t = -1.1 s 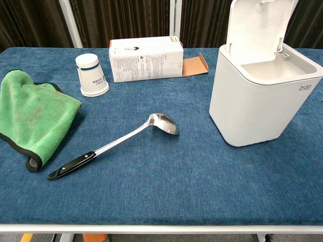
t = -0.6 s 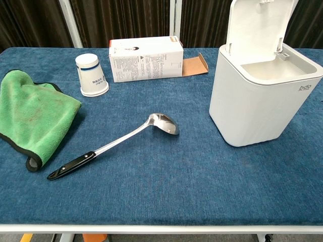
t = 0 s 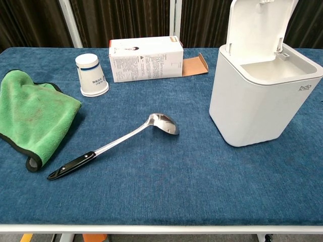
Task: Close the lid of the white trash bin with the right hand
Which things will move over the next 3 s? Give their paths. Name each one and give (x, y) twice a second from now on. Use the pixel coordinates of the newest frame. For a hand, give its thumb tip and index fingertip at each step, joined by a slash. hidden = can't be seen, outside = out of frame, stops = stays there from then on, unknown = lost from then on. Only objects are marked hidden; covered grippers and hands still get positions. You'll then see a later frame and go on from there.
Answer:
white trash bin lid: (259, 28) (259, 28) (259, 28) (260, 29) (273, 49) (269, 62) (269, 60)
right black robot hand: outside outside outside outside (265, 45)/(254, 19) (279, 70)/(271, 43) outside

